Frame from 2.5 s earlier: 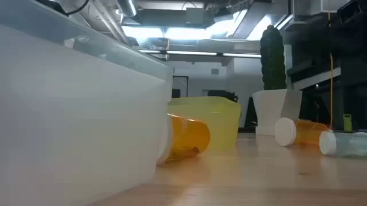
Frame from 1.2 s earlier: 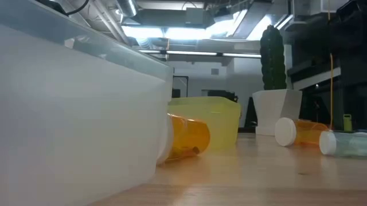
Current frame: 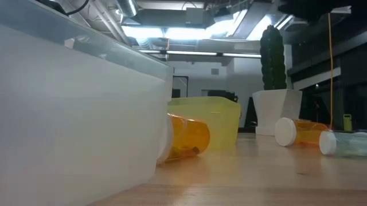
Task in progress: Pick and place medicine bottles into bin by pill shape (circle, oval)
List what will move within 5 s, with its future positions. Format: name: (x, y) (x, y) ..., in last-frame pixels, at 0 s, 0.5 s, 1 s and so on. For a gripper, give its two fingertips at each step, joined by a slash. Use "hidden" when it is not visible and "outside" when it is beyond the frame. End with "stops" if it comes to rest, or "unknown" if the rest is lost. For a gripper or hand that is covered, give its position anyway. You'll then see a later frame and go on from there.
robot's left gripper: (103, 48)/(95, 33) (104, 43)/(95, 26) (104, 33)/(97, 16) (102, 16)/outside (103, 23)/(99, 7) (103, 20)/(96, 1) (100, 18)/outside (96, 13)/outside (85, 4)/outside (107, 20)/outside (115, 13)/outside
robot's right gripper: (272, 2)/(271, 11) (248, 36)/(249, 43) (244, 53)/(246, 58) (237, 63)/(239, 65) (221, 59)/(225, 63) (217, 51)/(221, 60) (217, 46)/(220, 55) (211, 39)/(214, 50) (200, 58)/(204, 66) (199, 60)/(205, 70) outside

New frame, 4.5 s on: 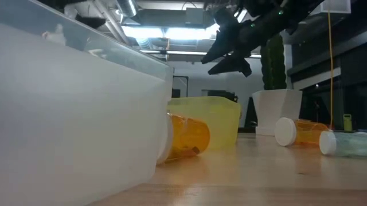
robot's left gripper: (107, 20)/outside (115, 13)/outside (115, 14)/outside (116, 18)/outside (131, 29)/(128, 15) (175, 42)/(179, 31) (196, 81)/(201, 75) (176, 56)/(181, 48) (139, 38)/(136, 25) (145, 64)/(146, 50) (158, 65)/(168, 38)
robot's right gripper: (199, 60)/(205, 70) outside outside outside/(191, 8) (206, 35)/(213, 41) (239, 55)/(246, 58) (265, 63)/(270, 64) (248, 55)/(252, 59) (258, 42)/(261, 48) (280, 40)/(281, 48) (289, 35)/(290, 44)

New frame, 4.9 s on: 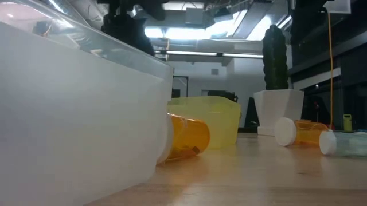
orange pill bottle with white cap: (179, 138) (179, 138) (179, 138) (172, 136) (171, 136) (196, 102) (200, 80) (196, 62) (198, 109) (196, 129) (203, 132)
robot's left gripper: (156, 61)/(167, 33) (174, 86)/(193, 68) (175, 112)/(197, 104) (175, 133)/(199, 129) (174, 137)/(194, 136) (194, 115)/(212, 107) (234, 46)/(251, 31) (200, 67)/(207, 66) (197, 71)/(207, 70) (163, 52)/(170, 50) outside
robot's right gripper: (287, 36)/(288, 45) (294, 32)/(294, 42) (298, 30)/(297, 40) stops

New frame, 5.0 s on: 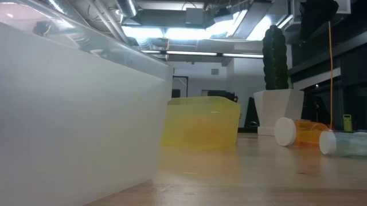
robot's left gripper: outside outside (125, 17)/(121, 12) (132, 48)/(119, 39) (136, 63)/(132, 57) stops
robot's right gripper: (296, 30)/(295, 40) (292, 26)/(291, 37) (270, 27)/(272, 35) (263, 24)/(265, 33) (259, 18)/(262, 29) (258, 18)/(261, 29) (257, 18)/(260, 28) (256, 16)/(260, 27) (256, 16)/(258, 26) (255, 14)/(259, 27) (326, 44)/(332, 50)

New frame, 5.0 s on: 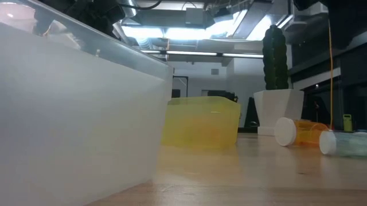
robot's right gripper: (326, 44)/(332, 50) (332, 95)/(335, 94) (321, 120)/(320, 119) (311, 122)/(308, 121) (316, 134)/(312, 131) (309, 139)/(308, 137) (302, 132)/(304, 131) (261, 74)/(264, 76) outside/(213, 5) outside outside

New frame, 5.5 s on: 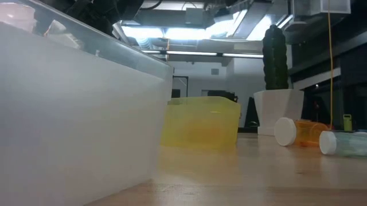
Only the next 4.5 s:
robot's right gripper: outside outside outside/(217, 0) (320, 48)/(327, 48) (365, 94)/outside (326, 113)/(328, 116) (359, 140)/(352, 140) (332, 138)/(331, 139) (317, 140)/(318, 140) (306, 127)/(304, 128)

